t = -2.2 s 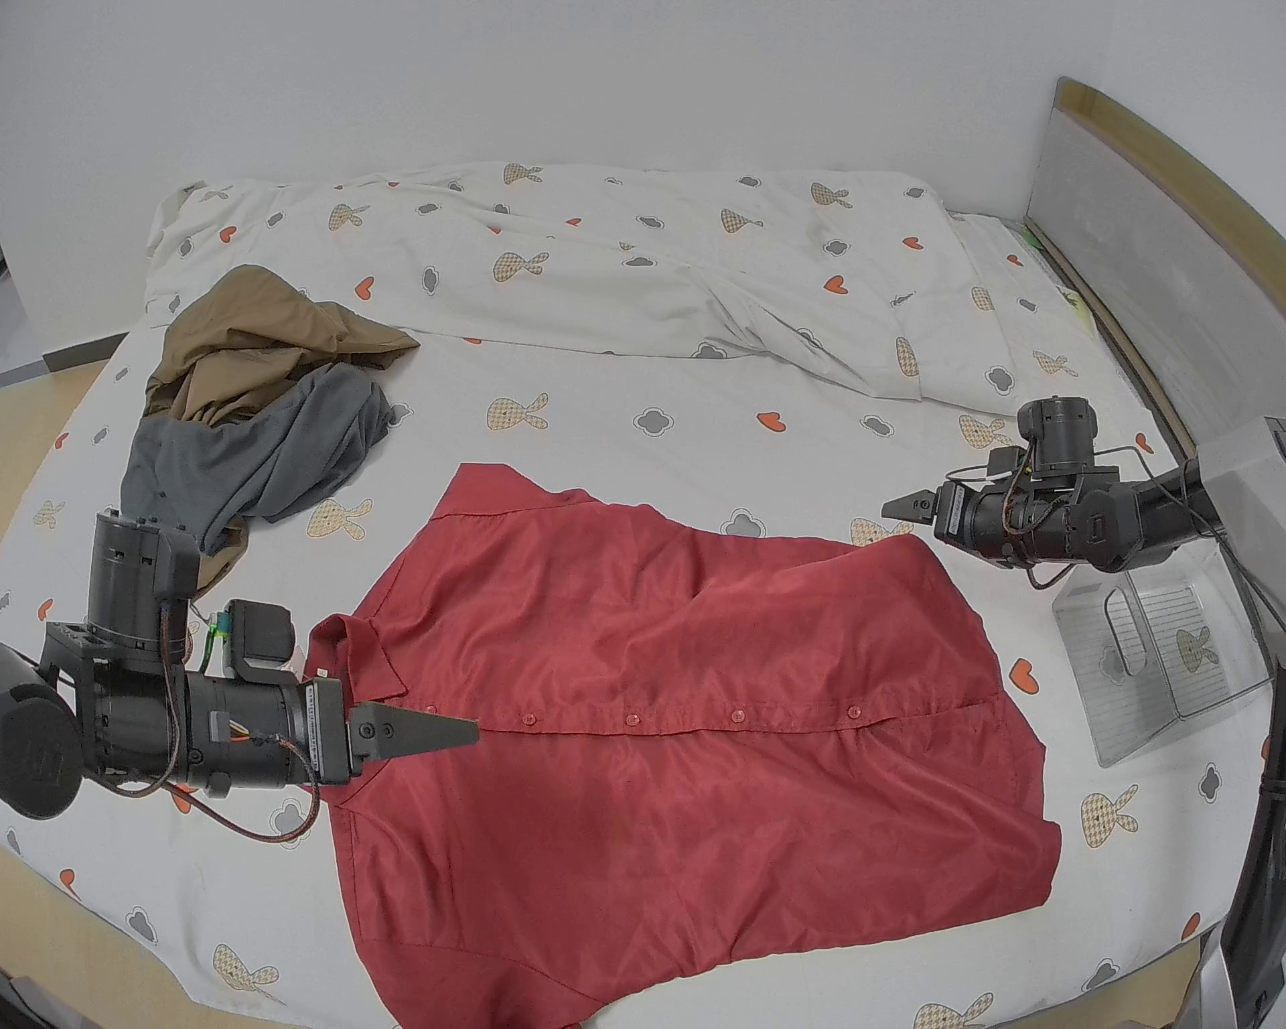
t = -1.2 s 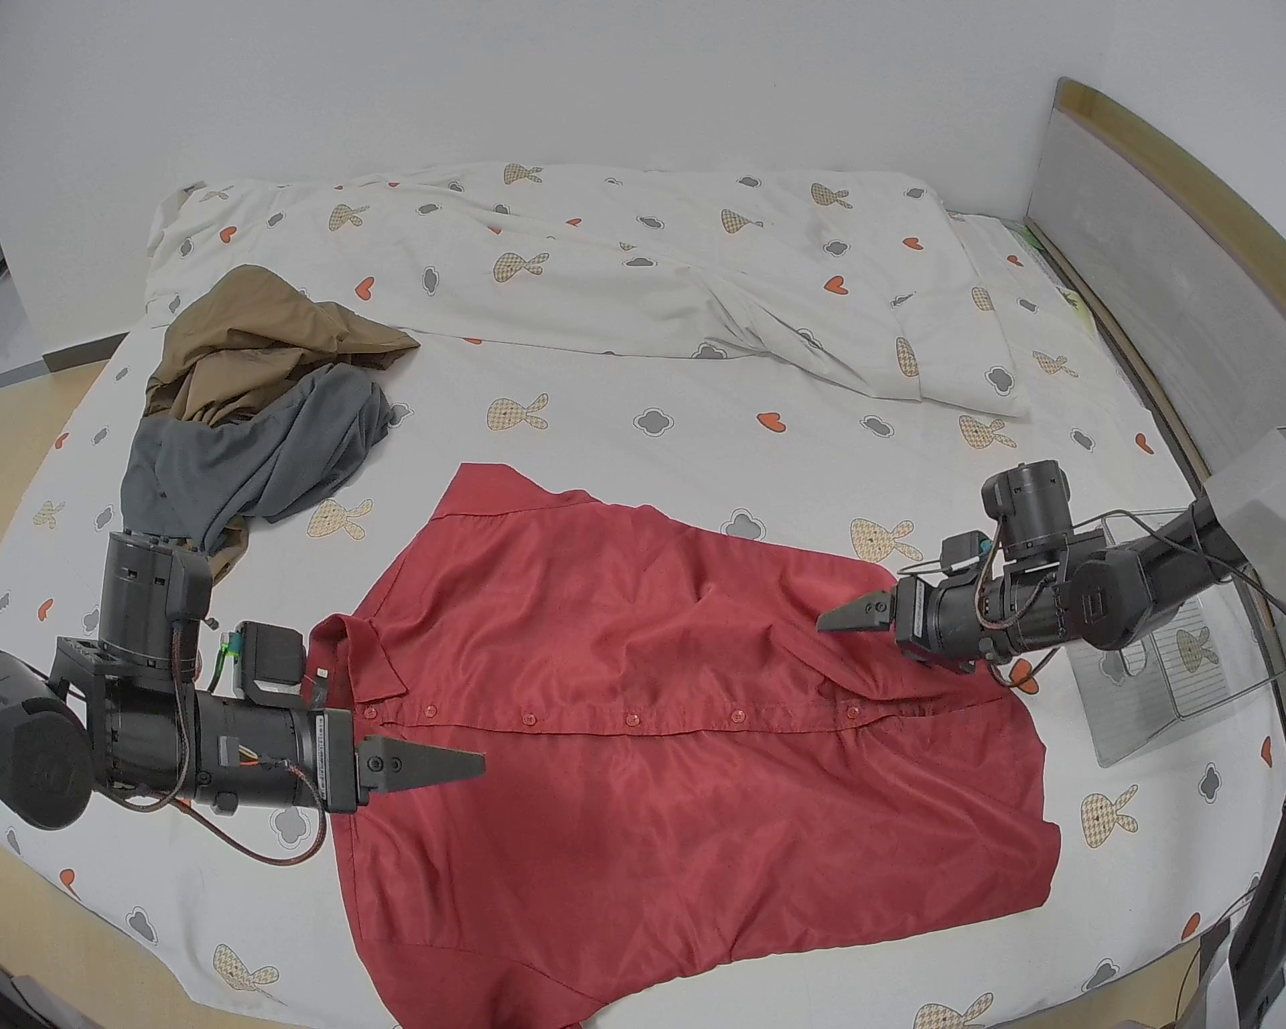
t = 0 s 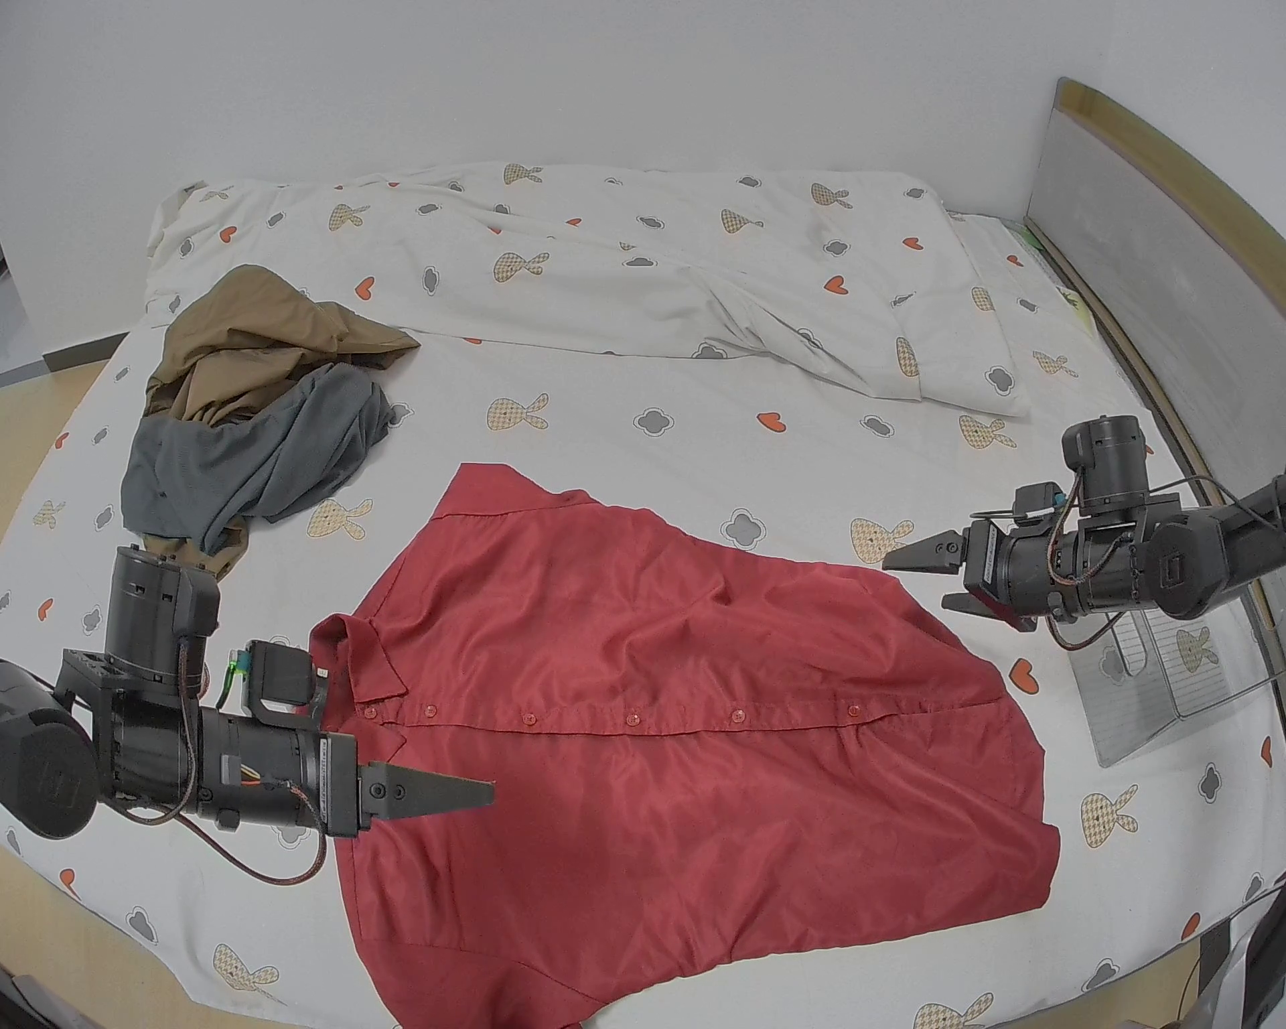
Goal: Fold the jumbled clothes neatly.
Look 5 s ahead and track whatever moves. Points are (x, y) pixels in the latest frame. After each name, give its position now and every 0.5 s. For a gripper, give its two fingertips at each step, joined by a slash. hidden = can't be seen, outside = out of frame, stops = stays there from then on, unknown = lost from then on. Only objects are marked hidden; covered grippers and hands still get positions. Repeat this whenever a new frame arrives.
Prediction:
robot's right gripper: (891, 554)/(950, 595) (910, 572)/(962, 609) (905, 603)/(909, 611) (935, 586)/(936, 589) (903, 588)/(933, 651) (902, 623)/(906, 631) (934, 556)/(935, 559) (956, 527)/(959, 528) (908, 533)/(967, 557) (956, 552)/(992, 591) (946, 595)/(980, 630)

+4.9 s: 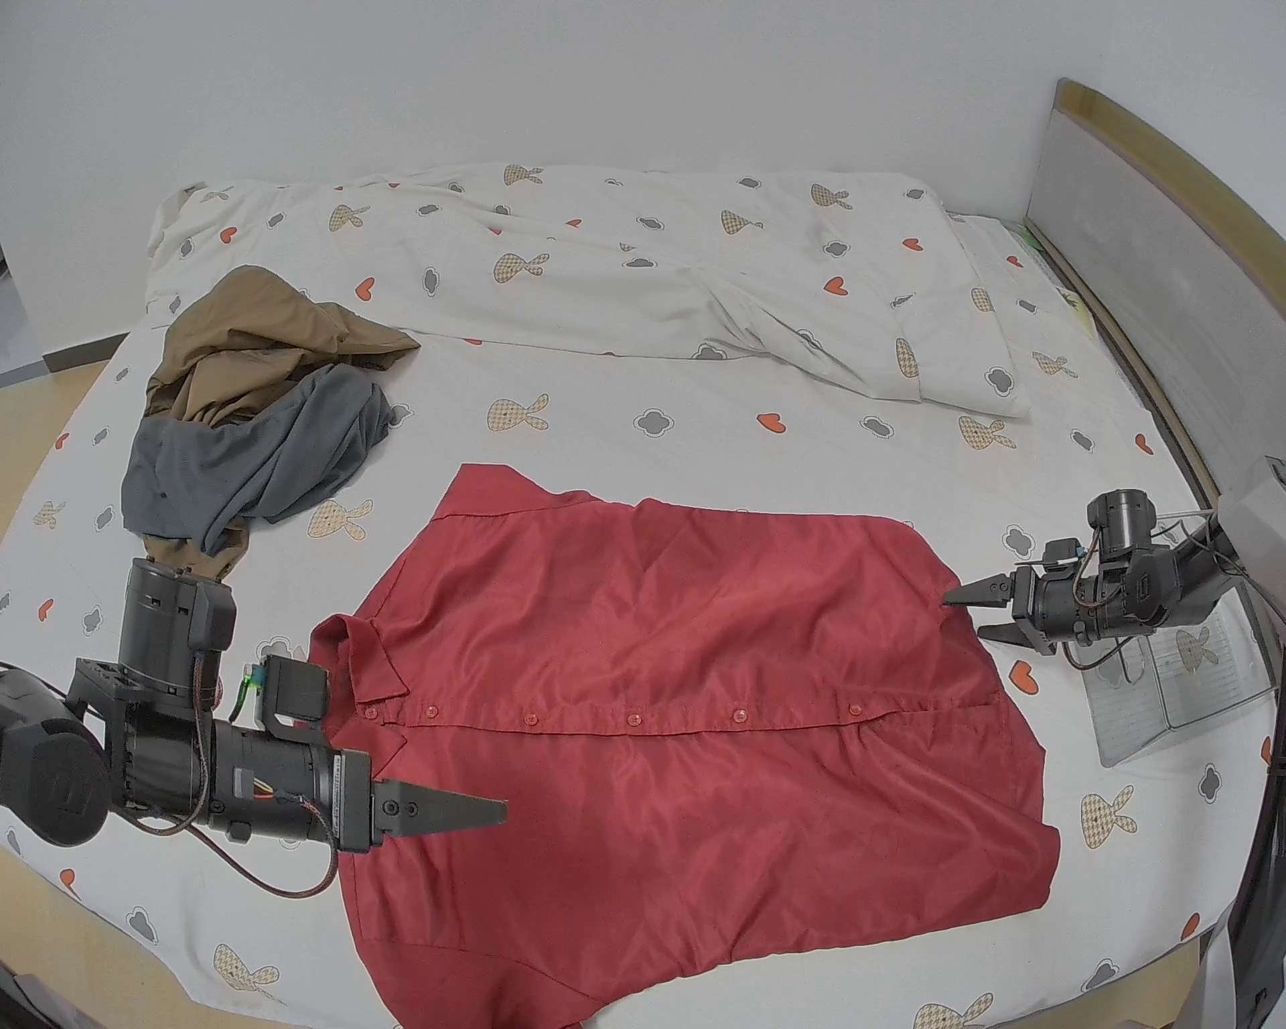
robot's right gripper: (949, 594)/(983, 629) (941, 572)/(964, 618) (945, 540)/(964, 594) (922, 525)/(943, 580) (937, 486)/(954, 548) (935, 493)/(953, 555) (903, 530)/(923, 591) (937, 525)/(939, 533) (969, 480)/(969, 484) (972, 520)/(976, 537) (941, 511)/(957, 578)

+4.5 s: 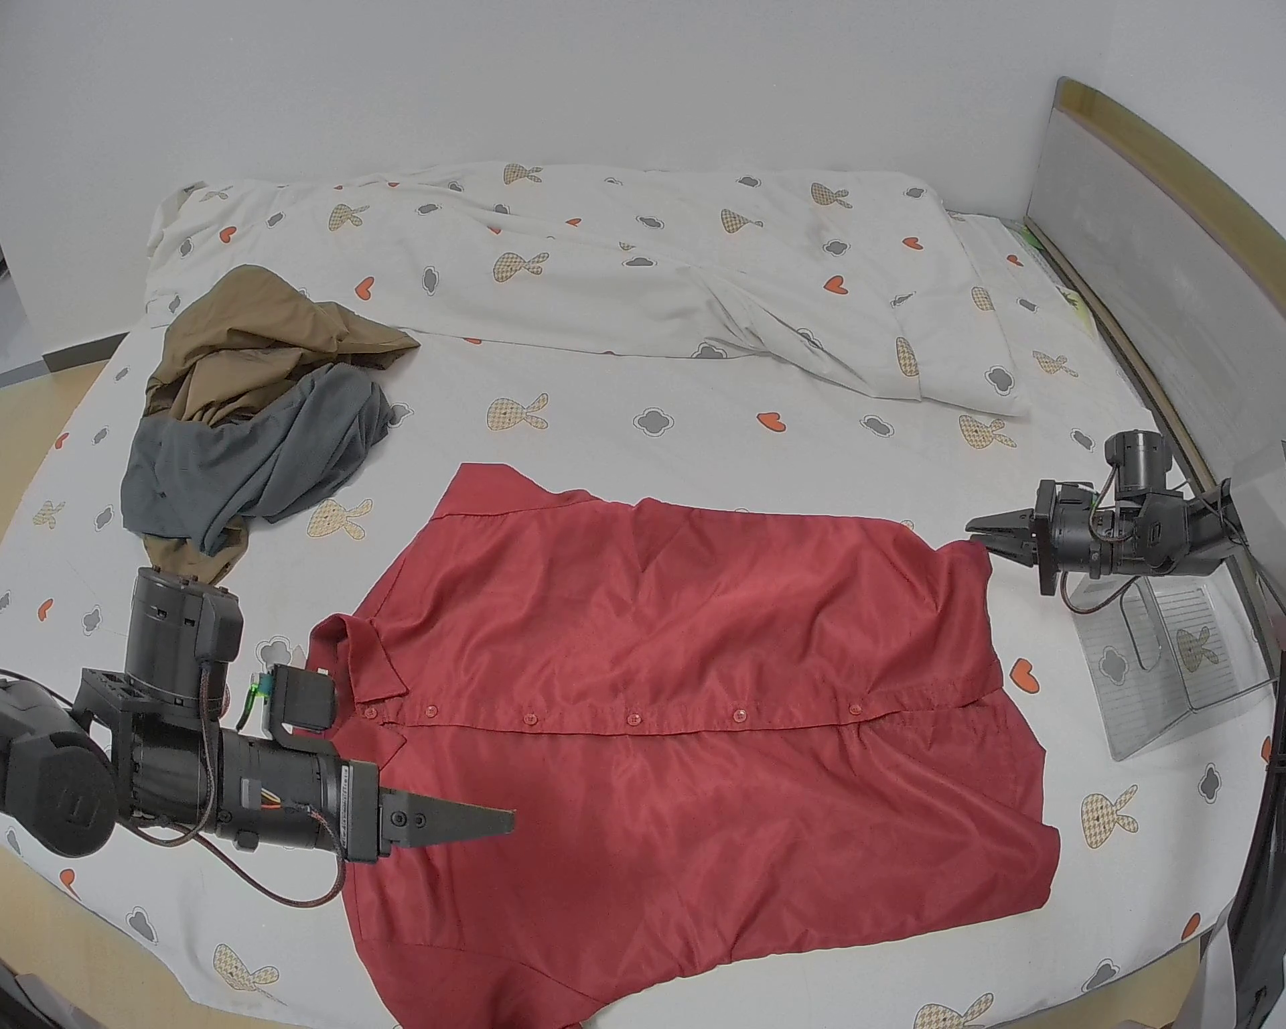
robot's left gripper: (439, 797)/(510, 813) (441, 798)/(511, 813) (440, 797)/(511, 813) (440, 797)/(510, 813) (439, 795)/(510, 810) (438, 790)/(508, 805) (436, 789)/(506, 805) (436, 790)/(505, 806) (438, 790)/(507, 806) (432, 782)/(502, 797) (259, 658)/(356, 650)
robot's right gripper: (972, 520)/(976, 537) (941, 511)/(957, 578) (933, 525)/(940, 553) (967, 513)/(968, 517) (970, 501)/(974, 517) (989, 520)/(1013, 578) (979, 634)/(1016, 664) (910, 493)/(948, 545) (890, 592)/(935, 636) (915, 595)/(960, 640) (987, 596)/(1035, 630)

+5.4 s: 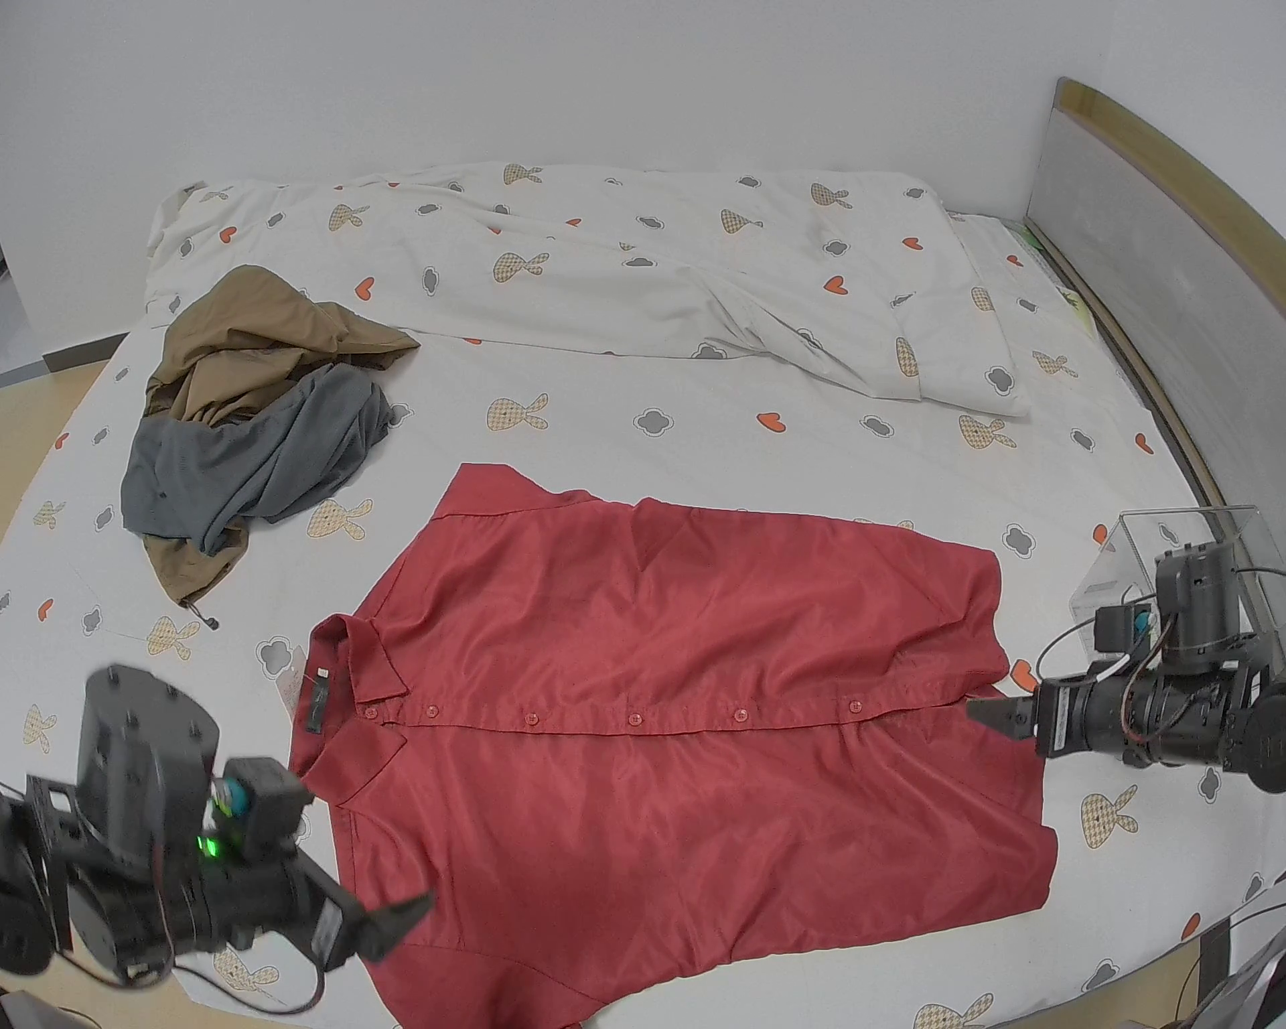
red button-up shirt: (661, 744) (655, 728) (649, 713) stops
clear plastic bin: (1184, 625) (1176, 609) (1168, 593) stops
robot's left gripper: (320, 793)/(430, 883) (330, 894)/(426, 994) (316, 910)/(410, 1005) (349, 881)/(443, 979) (357, 871)/(452, 965) (322, 759)/(425, 827) (286, 704)/(389, 766) (292, 703)/(395, 770) (288, 699)/(392, 767) (386, 799)/(485, 890) (409, 955)/outside
robot's right gripper: (972, 696)/(1053, 685) (958, 845)/(1039, 760) (947, 898)/(1025, 801) (945, 901)/(1022, 804) (944, 902)/(1021, 806) (997, 837)/(1076, 779) (1085, 850)/(1131, 855) (1126, 834)/(1163, 848) (1131, 845)/(1166, 864) (1103, 802)/(1149, 807) (988, 840)/(1069, 807)

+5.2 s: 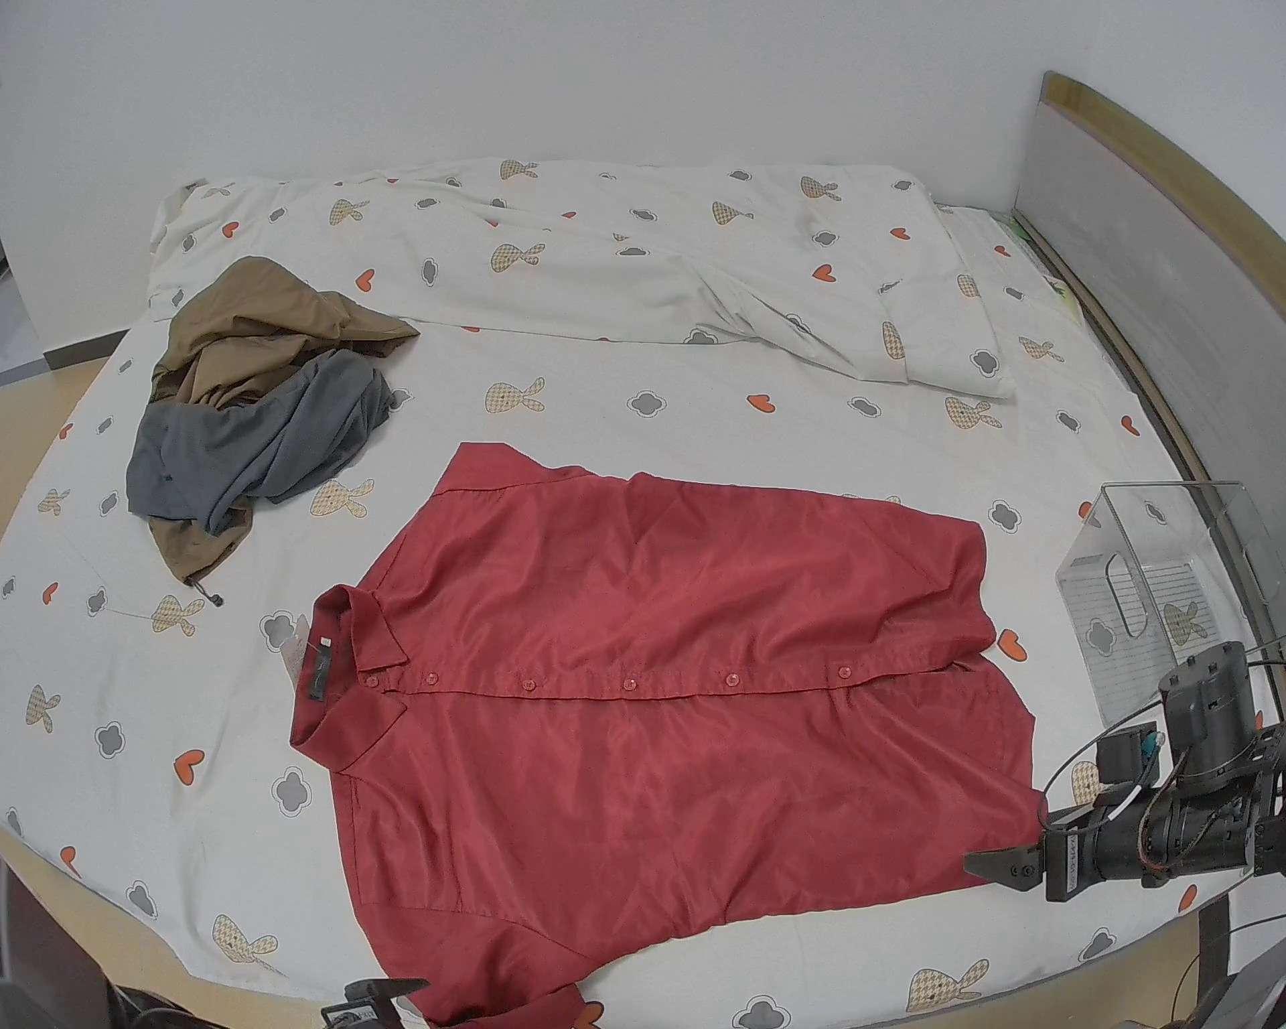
red button-up shirt: (647, 714) (647, 714) (647, 714) (647, 708) (647, 700) (647, 695) (647, 693) (647, 693) (647, 689) (647, 666) (649, 651)
robot's left gripper: (428, 981)/outside (463, 989)/outside (478, 1021)/(482, 1025) (469, 974)/(473, 979) (442, 931)/(446, 936) (430, 912)/(435, 917) (425, 906)/(430, 911) (423, 904)/(428, 909) (419, 900)/(424, 905) (381, 797)/(387, 801) (403, 728)/(408, 731)
robot's right gripper: (968, 850)/(1052, 814) (960, 861)/(1044, 822) (953, 869)/(1037, 826) (971, 860)/(1063, 807) (943, 909)/(1035, 839) (946, 898)/(1037, 833) (954, 896)/(1045, 836) (966, 872)/(1012, 844) (1000, 838)/(1005, 835) (987, 759)/(993, 756) (1007, 679)/(1012, 677)

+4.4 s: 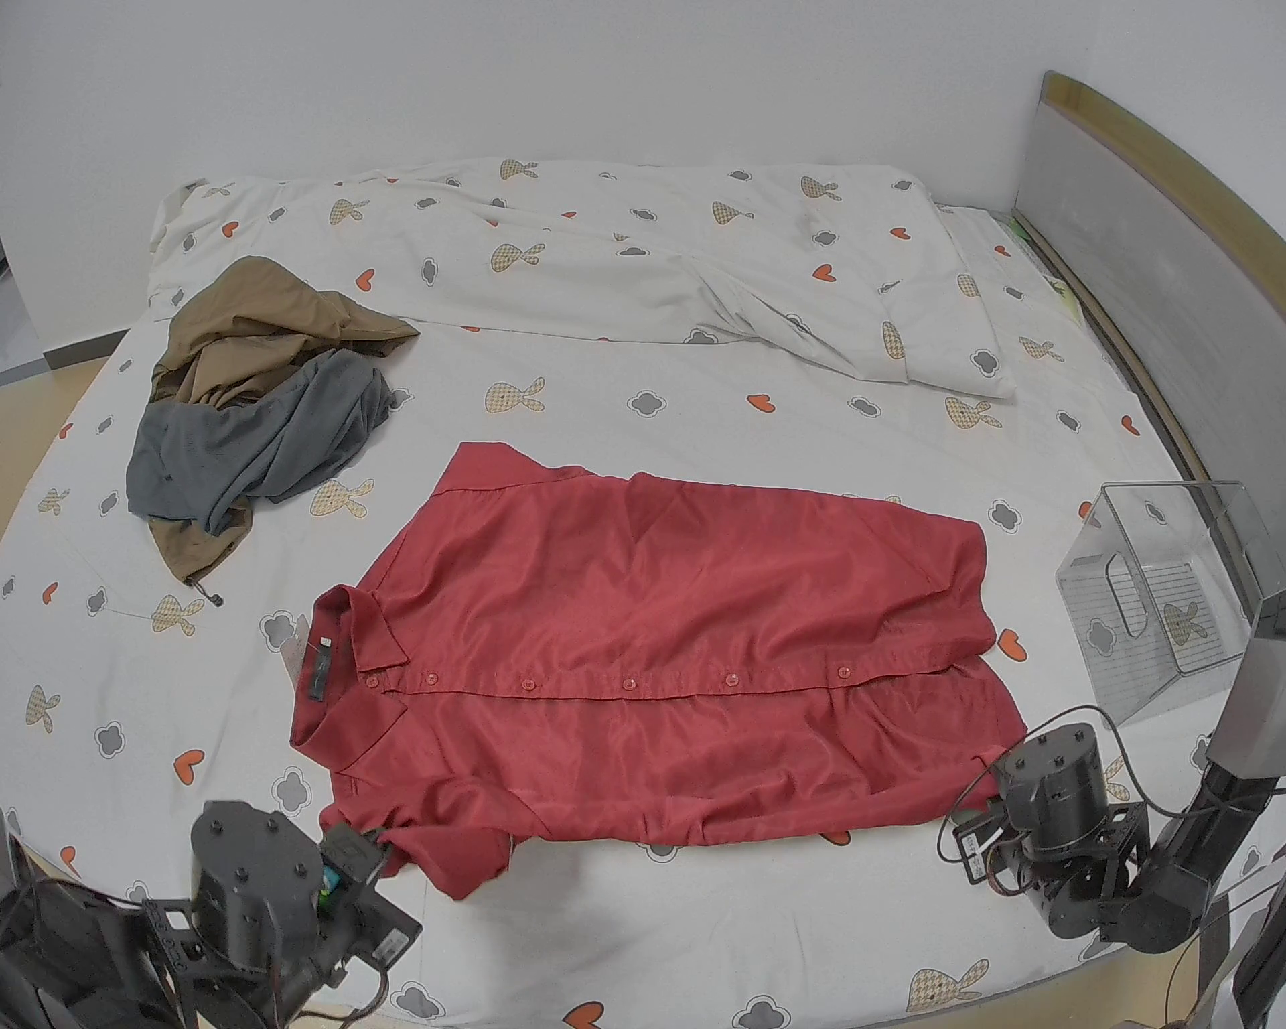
red button-up shirt: (647, 669) (648, 654) (649, 645) stops
robot's left gripper: (385, 830)/(390, 834) (395, 737)/(400, 740) (401, 700)/(430, 718) (346, 658)/(446, 711) (353, 731)/(455, 764) (381, 770)/(437, 762) (372, 754)/(435, 759) (417, 742)/(480, 746) (412, 715)/(475, 719) (403, 695)/(467, 698) (428, 713)/(489, 716)
robot's right gripper: (991, 781)/(997, 778) (1005, 691)/(1011, 689) (984, 664)/(1013, 655) (962, 645)/(1054, 623) (931, 668)/(1017, 656) (943, 624)/(1012, 634) (955, 607)/(1019, 625) stops

